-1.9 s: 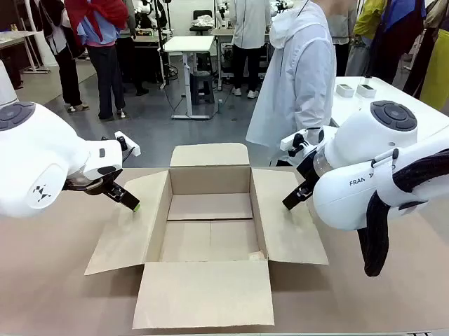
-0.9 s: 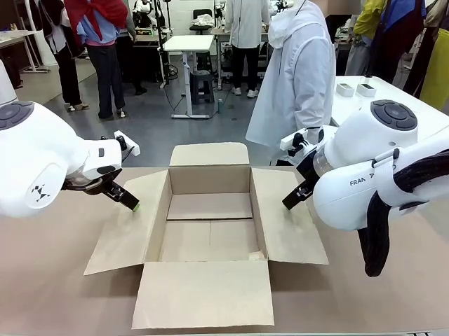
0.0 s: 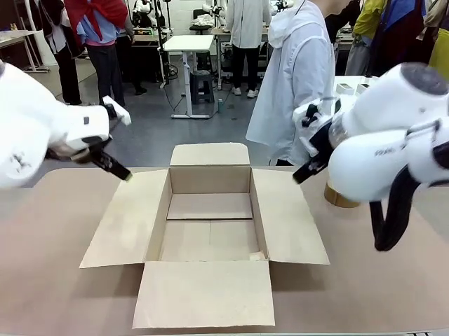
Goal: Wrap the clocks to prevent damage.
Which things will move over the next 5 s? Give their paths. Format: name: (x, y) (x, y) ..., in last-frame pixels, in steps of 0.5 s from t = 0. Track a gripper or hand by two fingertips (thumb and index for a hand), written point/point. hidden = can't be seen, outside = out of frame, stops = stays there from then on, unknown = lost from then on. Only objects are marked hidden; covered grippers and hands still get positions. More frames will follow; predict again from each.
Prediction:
small white clock: (366, 90) hidden hidden (366, 90) (371, 94) (380, 99) (388, 106) (389, 110) stops
small white clock: (345, 90) (345, 90) hidden hidden hidden hidden (345, 90) (345, 90) (345, 90) (350, 89) (359, 89)
hand on the right: outside outside outside outside outside outside (381, 107)/(397, 104) (373, 99)/(390, 94) (351, 88)/(365, 86) (345, 88)/(357, 86) (352, 89)/(365, 85)
robot's left gripper: (129, 180)/(105, 164) (116, 131)/(94, 112) (114, 123)/(92, 105) (115, 126)/(93, 107) (115, 121)/(97, 105) (67, 99)/(69, 89) (37, 100)/(35, 90) (18, 101)/(15, 91) (23, 101)/(20, 93) (20, 97)/(20, 95) (15, 101)/(15, 99)
robot's right gripper: (320, 165)/(295, 181) (340, 112)/(314, 131) (342, 103)/(316, 122) (342, 104)/(316, 124) (336, 101)/(315, 119) (360, 100)/(365, 114) (392, 105)/(394, 114) (418, 108)/(420, 117) (411, 112)/(411, 118) (414, 108)/(415, 113) (411, 113)/(411, 113)

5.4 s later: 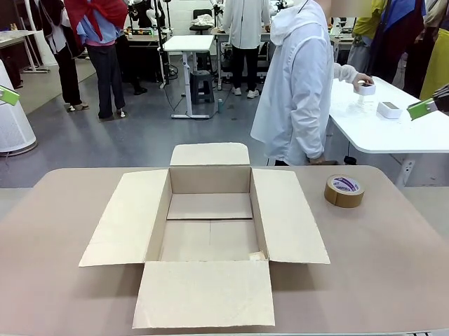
small white clock: (366, 88) (372, 101) (377, 111) hidden hidden hidden hidden hidden hidden hidden hidden
clear bubble wrap: (384, 113) (384, 113) (384, 113) hidden hidden hidden hidden hidden (372, 102) hidden hidden
hand on the right: (357, 90)/(370, 85) (363, 100)/(375, 97) outside outside outside outside outside outside (349, 81)/(354, 77) outside outside
robot's left gripper: (15, 101)/(15, 101) (25, 104)/(25, 104) (87, 140)/(87, 139) (108, 173)/(108, 173) (114, 178)/(113, 177) (112, 183)/(112, 183) (108, 200)/(107, 200) (113, 216)/(112, 215) (117, 227)/(117, 227) stops
robot's right gripper: (410, 114)/(410, 115) (399, 117)/(399, 117) (309, 144)/(309, 144) (301, 179)/(301, 179) (300, 185)/(300, 185) (302, 192)/(301, 192) (299, 202)/(298, 202) (295, 212)/(294, 212) (293, 223)/(293, 223) stops

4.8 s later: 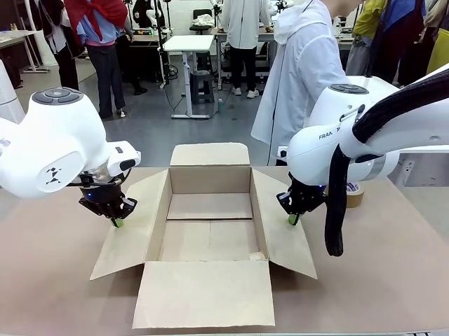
hand on the right: outside (367, 88)/(372, 88) outside outside outside (368, 82)/(375, 80) (352, 84)/(359, 82) outside (354, 87)/(363, 87) (360, 90)/(369, 89) (369, 93)/(379, 92)

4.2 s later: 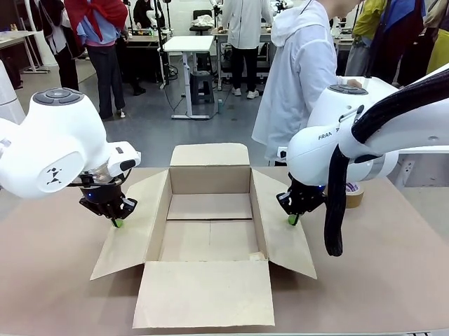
hand on the right: (354, 87)/(363, 87) (364, 91)/(373, 91) (373, 95)/(383, 94) (382, 99)/(394, 97) (376, 96)/(385, 90) (370, 95)/(376, 89) outside outside outside (357, 85)/(367, 84) (366, 90)/(375, 89)

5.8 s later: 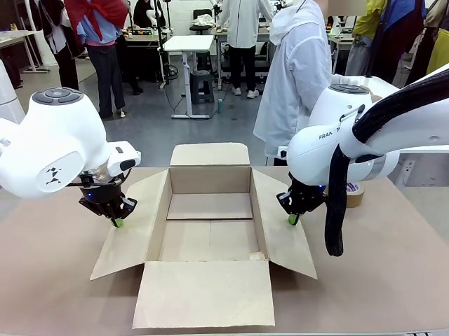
clear bubble wrap: hidden hidden hidden hidden hidden hidden hidden (326, 118) (274, 125) (246, 124) (224, 150)
hand on the left: outside outside outside outside outside outside outside (311, 108)/(311, 114) (257, 112)/(253, 123) (235, 110)/(225, 121) (213, 132)/(199, 145)
hand on the right: (373, 102)/(382, 101) outside outside outside outside outside outside (307, 103)/(318, 106) (269, 109)/(281, 116) (256, 109)/(270, 119) (240, 130)/(253, 142)

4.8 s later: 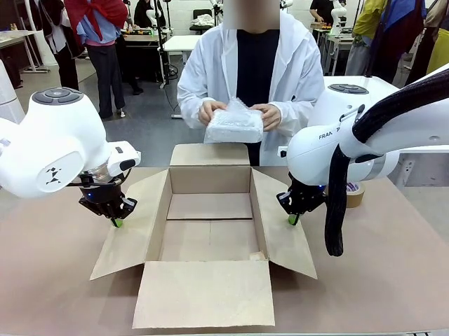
clear bubble wrap: (235, 123) (208, 190) (208, 203) (208, 217) stops
hand on the left: (225, 108)/(212, 118) (195, 169)/(179, 186) (194, 152)/(184, 163) (193, 134)/(190, 140) outside outside outside outside outside outside outside
hand on the right: (250, 108)/(262, 118) (225, 162)/(239, 179) (240, 145)/(247, 156) (254, 127)/(256, 133) outside outside outside outside outside outside outside
robot's left gripper: (119, 225)/(119, 225) (119, 225)/(119, 225) (119, 225)/(119, 225) (119, 225)/(119, 225) (122, 215)/(122, 215) (86, 187)/(86, 187) (35, 184)/(35, 184) (38, 188)/(38, 188) (9, 188)/(10, 187) (11, 183)/(11, 183) (18, 183)/(19, 183)
robot's right gripper: (292, 222)/(292, 222) (292, 222)/(292, 222) (292, 222)/(292, 222) (292, 222)/(292, 222) (295, 216)/(295, 217) (335, 194)/(335, 195) (371, 187)/(371, 188) (371, 187)/(371, 187) (395, 186)/(395, 186) (394, 184)/(394, 184) (390, 183)/(390, 184)

